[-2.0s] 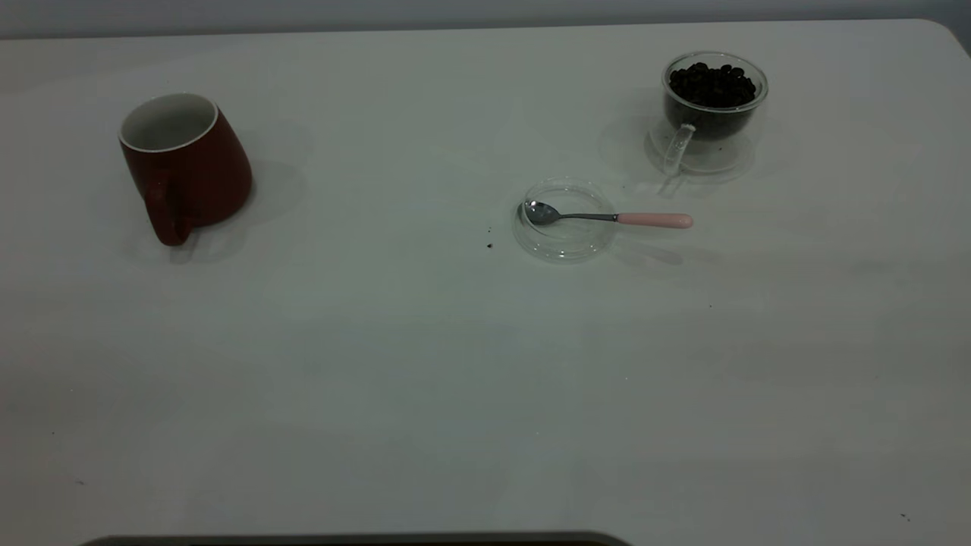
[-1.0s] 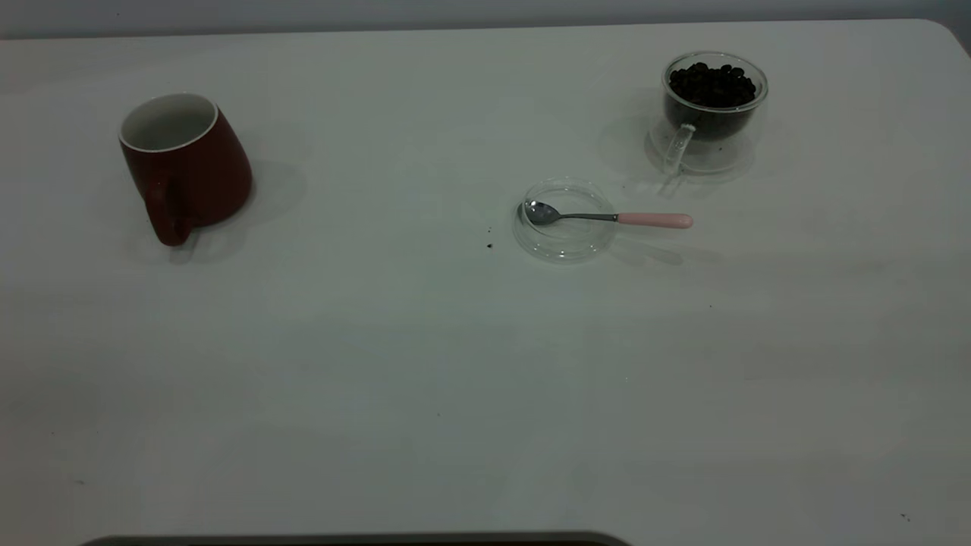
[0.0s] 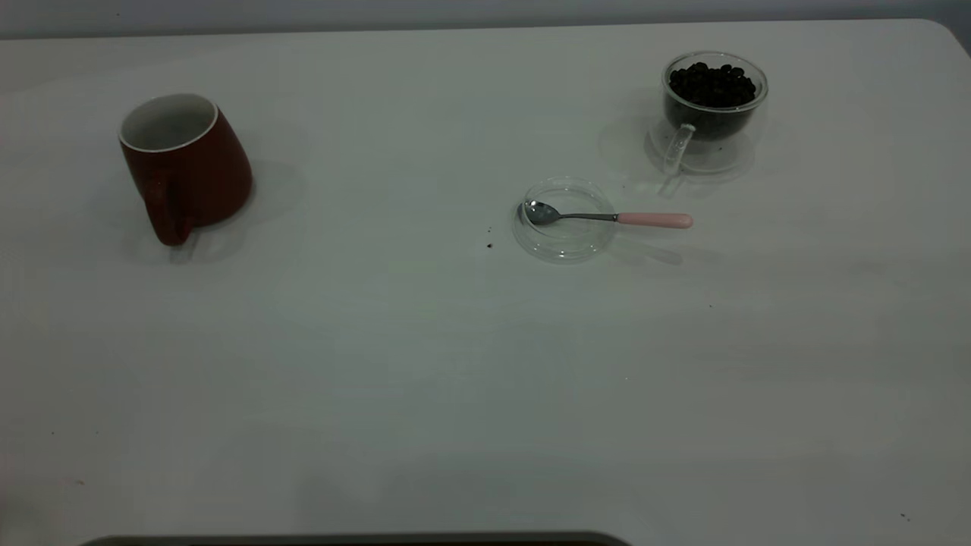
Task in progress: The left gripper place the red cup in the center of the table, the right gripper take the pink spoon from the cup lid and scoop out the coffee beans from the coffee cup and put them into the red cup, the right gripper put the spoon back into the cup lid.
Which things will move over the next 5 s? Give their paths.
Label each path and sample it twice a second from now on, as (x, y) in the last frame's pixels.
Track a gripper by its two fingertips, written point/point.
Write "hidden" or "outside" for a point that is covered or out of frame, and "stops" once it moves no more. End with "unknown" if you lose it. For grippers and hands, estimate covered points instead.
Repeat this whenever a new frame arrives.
red cup: (185, 167) (185, 167) (187, 167) (189, 167) (228, 169) (344, 174) (396, 177) stops
robot's left gripper: outside outside outside (67, 116)/(57, 174) (142, 130)/(140, 187) (278, 127)/(281, 185) (299, 125)/(305, 185) outside outside outside outside

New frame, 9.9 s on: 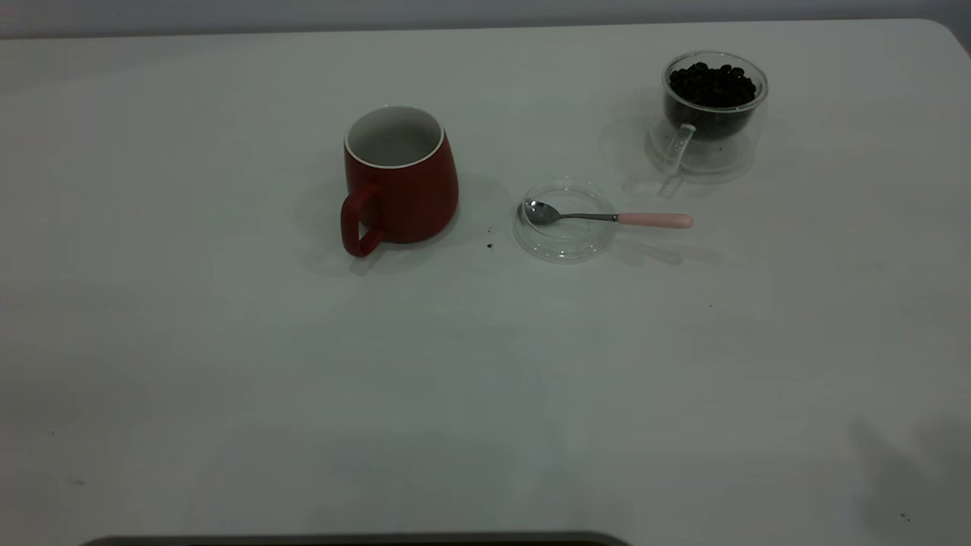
pink-handled spoon: (607, 217) (607, 217) (607, 217) (607, 217) (607, 217) (607, 217) (603, 216) (604, 217) (600, 211) (596, 203) (604, 171)
clear glass cup lid: (564, 220) (564, 220) (564, 220) (564, 220) (564, 220) (564, 220) (562, 219) (561, 218) (559, 218) (556, 217) (544, 216)
robot's right gripper: outside (921, 7)/outside (784, 110)/(840, 167) (730, 202)/(775, 254) (693, 186)/(728, 234) (664, 192)/(693, 239) (630, 176)/(658, 222) (630, 188)/(657, 238) (621, 170)/(643, 225) (629, 191)/(637, 209) (658, 167)/(661, 176)

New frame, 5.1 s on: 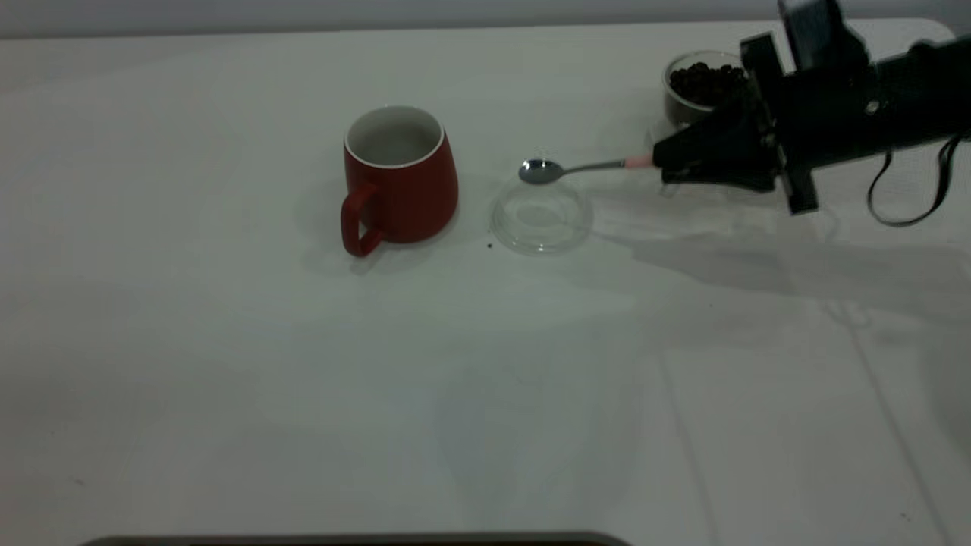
pink-handled spoon: (605, 165) (704, 39) (744, 65) (774, 86) (764, 82) (775, 78) (775, 74) (772, 61) (769, 54) (763, 50) (692, 49)
spoonful of coffee beans: (709, 85) (709, 85) (711, 86) (711, 86) (702, 82) (706, 80) (704, 70) (698, 56) (696, 49) (691, 44) (621, 44)
robot's right gripper: (664, 157)/(668, 166) (774, 25)/(779, 34) (849, 44)/(856, 50) (819, 77)/(825, 85) (812, 78)/(816, 87) (840, 68)/(843, 77) (831, 75)/(832, 85) (830, 64)/(830, 74) (832, 51)/(833, 61) (832, 50)/(833, 61) (746, 48)/(747, 59)

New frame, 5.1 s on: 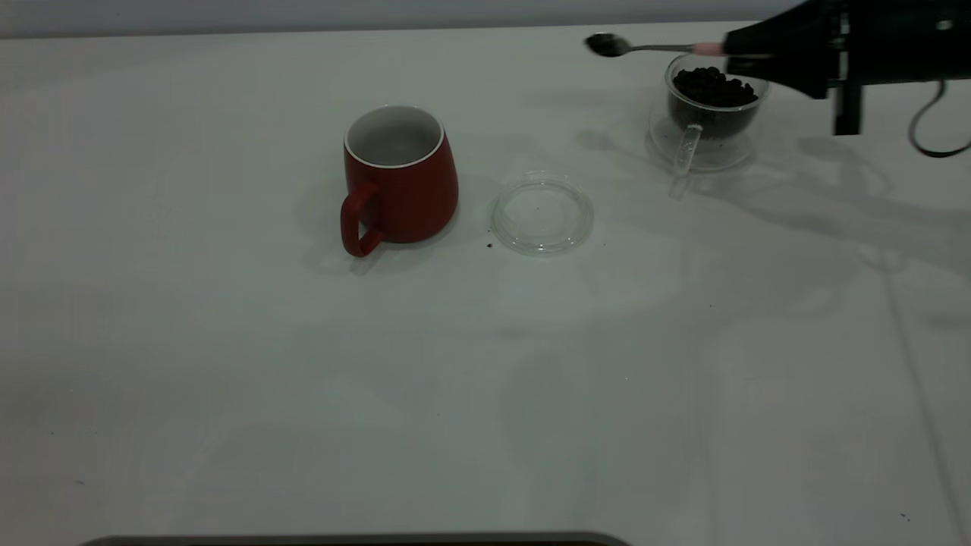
pink-handled spoon: (675, 49) (542, 65) (460, 83) (473, 104) (472, 82) (635, 111) (651, 181) (614, 202) (586, 205) (572, 205) (571, 205)
spoonful of coffee beans: (604, 44) (470, 63) (387, 82) hidden hidden hidden hidden hidden hidden hidden hidden
robot's right gripper: (727, 50)/(728, 60) (600, 63)/(603, 73) (523, 80)/(526, 90) (528, 103)/(532, 109) (533, 81)/(537, 86) (697, 101)/(701, 112) (708, 182)/(711, 192) (660, 204)/(664, 213) (632, 199)/(636, 207) (612, 205)/(615, 214) (605, 194)/(620, 227)

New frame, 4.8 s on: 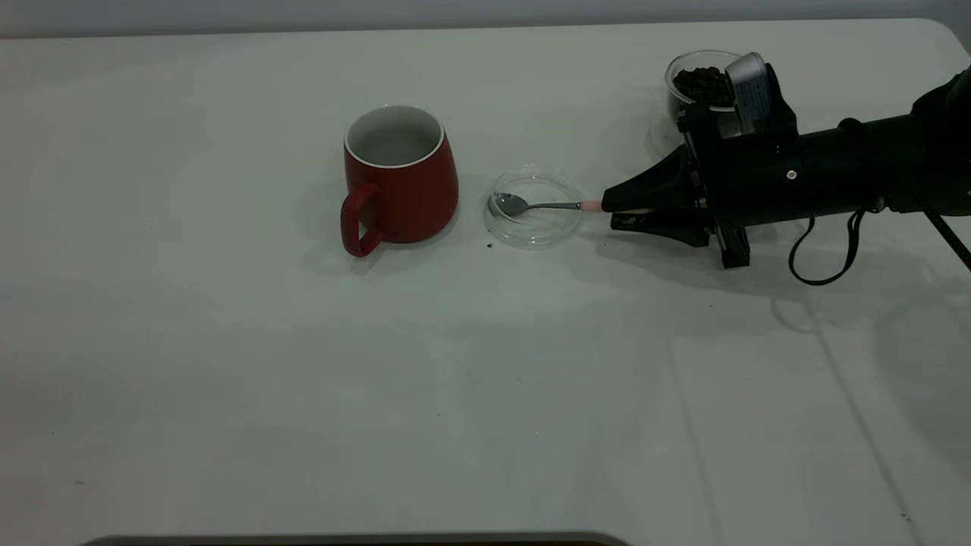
robot's right gripper: (609, 201)/(616, 217) (630, 194)/(653, 241) (837, 157)/(900, 196) outside outside outside outside outside outside outside outside

